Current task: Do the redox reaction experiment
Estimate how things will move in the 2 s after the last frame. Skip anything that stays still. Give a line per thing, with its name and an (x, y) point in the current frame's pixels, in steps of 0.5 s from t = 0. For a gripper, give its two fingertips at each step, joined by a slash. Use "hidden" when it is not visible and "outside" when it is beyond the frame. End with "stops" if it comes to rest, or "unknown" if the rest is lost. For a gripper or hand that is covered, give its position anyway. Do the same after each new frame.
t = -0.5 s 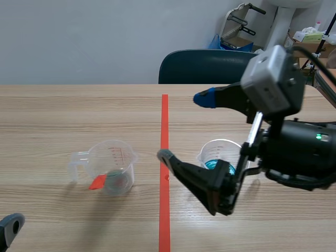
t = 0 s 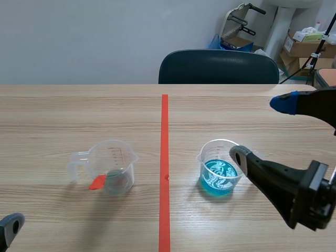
robot's left gripper: outside/(12, 214) outside/(11, 208) outside/(10, 174) outside/(7, 162) outside/(7, 163)
robot's right gripper: (242, 146)/(280, 104) (249, 142)/(291, 106) (248, 143)/(290, 106) (248, 144)/(290, 107) (248, 146)/(290, 109)

